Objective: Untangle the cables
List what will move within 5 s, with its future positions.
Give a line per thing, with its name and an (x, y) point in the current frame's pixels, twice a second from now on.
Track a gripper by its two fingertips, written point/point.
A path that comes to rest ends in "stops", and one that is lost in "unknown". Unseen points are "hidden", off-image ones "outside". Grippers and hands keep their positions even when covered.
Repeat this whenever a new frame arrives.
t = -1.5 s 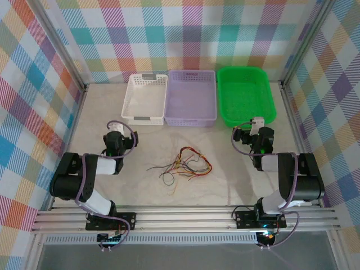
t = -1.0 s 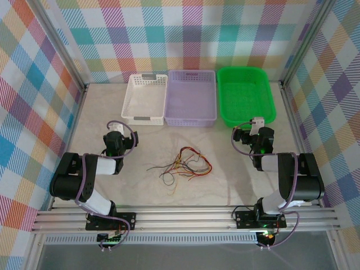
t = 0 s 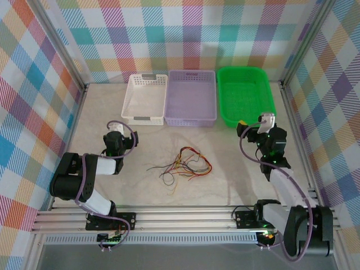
black cable: (186, 162) (186, 162) (186, 162) (186, 162) (186, 162) (186, 162) (186, 162) (186, 161) (183, 155) (179, 146) (179, 145)
black cable: (182, 167) (182, 167) (182, 167) (182, 167) (182, 167) (182, 167) (182, 166) (181, 166) (179, 160) (177, 151) (177, 151)
red cable: (192, 162) (192, 162) (192, 162) (192, 162) (192, 162) (192, 162) (192, 162) (191, 162) (187, 156) (182, 146) (180, 146)
red cable: (192, 161) (192, 161) (192, 161) (192, 161) (192, 161) (192, 161) (192, 161) (191, 161) (187, 155) (182, 145) (179, 145)
yellow cable: (187, 167) (187, 167) (187, 167) (187, 167) (187, 167) (187, 167) (187, 167) (187, 168) (184, 163) (179, 155) (177, 154)
yellow cable: (190, 163) (190, 163) (190, 163) (190, 163) (190, 163) (190, 163) (190, 163) (189, 163) (185, 158) (180, 148) (178, 148)
robot's left gripper: (113, 134)/(132, 132) (113, 134)/(132, 132) (113, 134)/(132, 132) (113, 134)/(132, 132) (113, 134)/(132, 132) (113, 134)/(132, 132) (113, 135)/(132, 133) (108, 127)/(128, 124) (109, 118)/(127, 110) (121, 135)/(136, 125) (149, 142)/(164, 138)
robot's right gripper: (242, 121)/(262, 120) (237, 117)/(252, 120) (227, 128)/(239, 131) (208, 153)/(224, 154) (204, 167)/(218, 167) (207, 168)/(216, 168) (210, 168)/(216, 168) (211, 167)/(213, 167) (211, 166)/(212, 165) (201, 146)/(201, 146) (195, 142)/(195, 142)

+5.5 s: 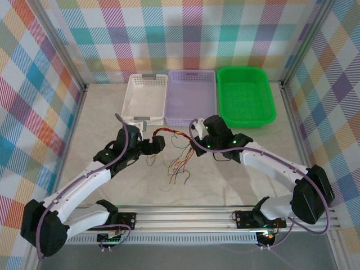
black cable: (176, 147) (173, 148) (174, 146) (176, 146) (180, 145) (181, 145) (185, 142) (185, 144) (184, 147) stops
black cable: (173, 154) (171, 155) (173, 154) (176, 154) (178, 154) (178, 154) (184, 151) (183, 153) (181, 157) stops
red cable: (176, 147) (173, 148) (173, 146) (174, 144) (178, 144) (178, 145) (183, 142) (183, 143) (181, 146) stops
red cable: (175, 146) (172, 148) (172, 146) (173, 144) (177, 144) (178, 144) (182, 141) (182, 143) (180, 146) stops
yellow cable: (175, 157) (173, 158) (173, 155) (174, 156) (176, 158) (178, 160) (186, 153) (185, 156) (182, 160) (179, 165) (180, 163)
yellow cable: (175, 150) (173, 151) (174, 150) (175, 149) (178, 149) (179, 150) (184, 146) (184, 148) (182, 151) stops
robot's left gripper: (145, 142)/(162, 140) (150, 142)/(154, 141) (155, 142)/(155, 142) (157, 141)/(157, 141) (161, 143)/(161, 143) (160, 142)/(160, 142) (158, 145)/(158, 145) (164, 150)/(164, 150) stops
robot's right gripper: (191, 142)/(192, 142) (189, 142)/(189, 142) (188, 140)/(188, 139) (185, 140)/(195, 136) (185, 143)/(197, 141) (189, 143)/(193, 143) (200, 130)/(204, 129) (201, 128)/(208, 124) (196, 138)/(205, 132) (184, 156)/(190, 151) (179, 148)/(186, 145)

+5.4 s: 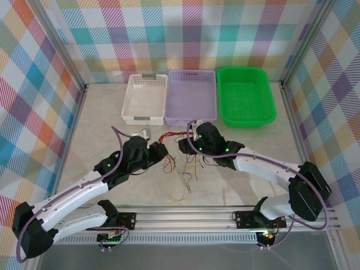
black cable: (184, 146) (184, 144) (185, 143) (190, 144) (196, 138) (196, 142) (197, 136) (194, 131) (188, 134) (192, 141) (194, 145)
black cable: (181, 158) (180, 156) (179, 157) (177, 159) (179, 160) (182, 159) (186, 151) (186, 145) (184, 145) (188, 149) (190, 152)
red cable: (179, 147) (180, 145) (178, 146) (176, 150) (182, 149) (186, 148) (188, 140) (188, 134) (186, 134) (191, 139) (195, 143)
red cable: (179, 146) (179, 144) (177, 146) (175, 150) (179, 151) (183, 150) (187, 142) (187, 135) (185, 135) (190, 140) (193, 144)
yellow cable: (181, 161) (183, 157) (183, 157) (181, 161) (182, 160) (186, 159) (189, 154) (188, 149) (185, 149) (187, 152) (189, 154)
yellow cable: (182, 152) (182, 149) (180, 150) (178, 153) (180, 153) (184, 151) (188, 145) (188, 140) (186, 139) (190, 144) (193, 147)
robot's left gripper: (167, 149)/(167, 149) (169, 149)/(169, 149) (160, 149)/(160, 149) (157, 152)/(157, 152) (157, 151)/(157, 151) (166, 148)/(166, 148) (175, 133)/(175, 133) (172, 129)/(172, 130) (164, 126)/(164, 126) (177, 131)/(177, 131) (182, 131)/(183, 131)
robot's right gripper: (180, 142)/(188, 139) (185, 133)/(186, 133) (200, 138)/(200, 138) (218, 136)/(219, 136) (231, 126)/(232, 126) (213, 136)/(220, 134) (215, 128)/(225, 125) (221, 124)/(234, 119) (224, 124)/(238, 118) (205, 126)/(216, 120) (194, 135)/(201, 128)

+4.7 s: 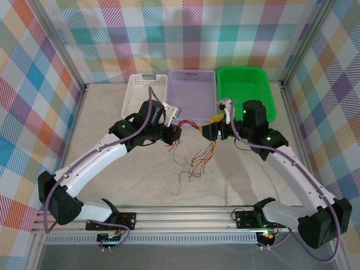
black cable: (195, 143) (194, 147) (194, 147) (196, 138) (195, 142) (193, 142) (193, 144) (192, 146) (191, 148) stops
black cable: (191, 151) (190, 153) (188, 148) (188, 141) (187, 141) (185, 142) (184, 145) (184, 147) (183, 153) (181, 161) (181, 160)
red cable: (195, 142) (194, 144) (193, 142) (194, 133) (192, 138) (190, 139) (189, 141) (189, 144) (189, 148) (189, 154) (187, 151)
red cable: (194, 143) (193, 145) (193, 141) (194, 133) (192, 137) (191, 138) (190, 140) (189, 142) (187, 148) (184, 155) (184, 151)
yellow cable: (190, 155) (188, 154) (188, 146) (188, 138) (187, 141) (185, 142) (184, 145) (182, 148) (181, 152) stops
yellow cable: (193, 147) (192, 147) (191, 143) (192, 136) (190, 139) (188, 140) (188, 142) (187, 144) (186, 148) (183, 154) (183, 152)
robot's left gripper: (180, 132)/(181, 132) (183, 130)/(183, 130) (173, 124)/(188, 131) (178, 148)/(191, 158) (185, 156)/(198, 168) (191, 160)/(196, 166) (193, 161)/(198, 167) (194, 163)/(197, 166) (193, 164)/(193, 164) (194, 153)/(195, 153) (192, 148)/(192, 149)
robot's right gripper: (200, 127)/(210, 120) (195, 135)/(198, 133) (199, 133)/(200, 132) (201, 126)/(201, 125) (197, 130)/(198, 130) (195, 132)/(196, 132) (194, 133)/(195, 133) (194, 134)/(194, 134) (193, 137)/(195, 136) (199, 143)/(205, 140) (203, 156)/(209, 153)

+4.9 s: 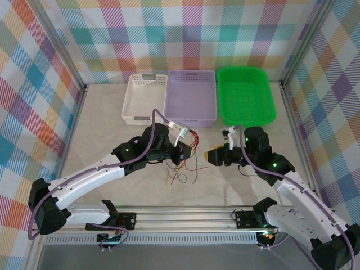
black cable: (190, 150) (190, 151) (191, 150) (199, 146) (208, 143) (215, 140) (223, 137) (241, 136) (275, 139) (273, 134) (250, 114)
black cable: (181, 160) (181, 160) (182, 159) (183, 157) (185, 156) (179, 156) (161, 157) (148, 157) (136, 156) (139, 157) (148, 158)
red cable: (187, 151) (188, 151) (188, 150) (191, 149) (195, 148) (192, 147) (184, 148) (172, 145) (151, 139) (152, 136) (164, 137)
red cable: (184, 151) (184, 152) (186, 150) (185, 152) (185, 154) (177, 154) (157, 154) (149, 153) (141, 151) (147, 152) (159, 154)
yellow cable: (181, 154) (181, 155) (182, 153) (183, 153) (183, 154) (175, 153) (155, 153) (143, 153) (131, 155) (138, 155) (152, 153)
yellow cable: (183, 152) (183, 152) (184, 151) (184, 152) (184, 153) (177, 152) (158, 151) (147, 149) (138, 148) (144, 149) (155, 149)
robot's left gripper: (192, 149)/(192, 149) (192, 149)/(192, 149) (192, 147)/(193, 147) (178, 150)/(178, 150) (167, 154)/(168, 154) (154, 149)/(154, 149) (139, 151)/(140, 151) (126, 150)/(126, 150) (116, 148)/(117, 148) (128, 150)/(128, 150) (143, 153)/(144, 153)
robot's right gripper: (204, 154)/(210, 151) (197, 154)/(202, 152) (195, 154)/(195, 154) (208, 144)/(209, 144) (233, 134)/(233, 134) (247, 129)/(248, 129) (270, 128)/(270, 128) (288, 133)/(289, 133) (299, 135)/(299, 136) (288, 128)/(288, 128) (271, 102)/(271, 102)

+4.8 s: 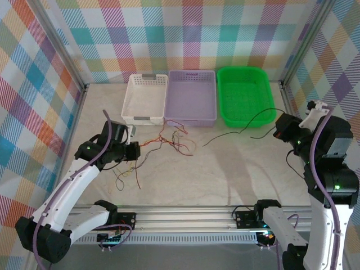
black cable: (253, 124) (247, 98) (240, 78) (243, 87) (246, 95) (245, 102) (249, 101) stops
black cable: (146, 157) (152, 158) (152, 158) (152, 158) (152, 158) (152, 158) (152, 158) (155, 158) (165, 157) (172, 156) (175, 156)
red cable: (161, 137) (168, 138) (168, 138) (168, 138) (168, 138) (168, 138) (168, 138) (171, 139) (179, 136) (186, 134) (187, 133)
red cable: (157, 153) (163, 155) (164, 155) (164, 155) (164, 155) (164, 155) (164, 155) (166, 155) (175, 151) (182, 148) (184, 146)
yellow cable: (150, 152) (156, 154) (156, 154) (156, 154) (156, 154) (156, 154) (156, 154) (159, 154) (168, 153) (174, 152) (176, 150)
yellow cable: (153, 148) (158, 150) (159, 150) (159, 150) (159, 150) (159, 150) (159, 150) (161, 150) (170, 149) (177, 147) (179, 146)
robot's left gripper: (138, 151)/(138, 151) (145, 154)/(146, 154) (146, 155)/(146, 155) (146, 155)/(146, 155) (146, 155)/(146, 155) (146, 155)/(146, 155) (146, 155)/(146, 155) (149, 156)/(150, 156) (158, 151)/(159, 151) (167, 148)/(168, 148) (168, 145)/(168, 145)
robot's right gripper: (281, 114)/(282, 114) (263, 83)/(263, 83) (266, 60)/(266, 61) (269, 55)/(269, 55) (256, 81)/(256, 82) (248, 100)/(249, 101) (245, 89)/(253, 92) (225, 94)/(235, 97) (191, 150)/(198, 149) (178, 157)/(186, 155) (171, 166)/(178, 164)

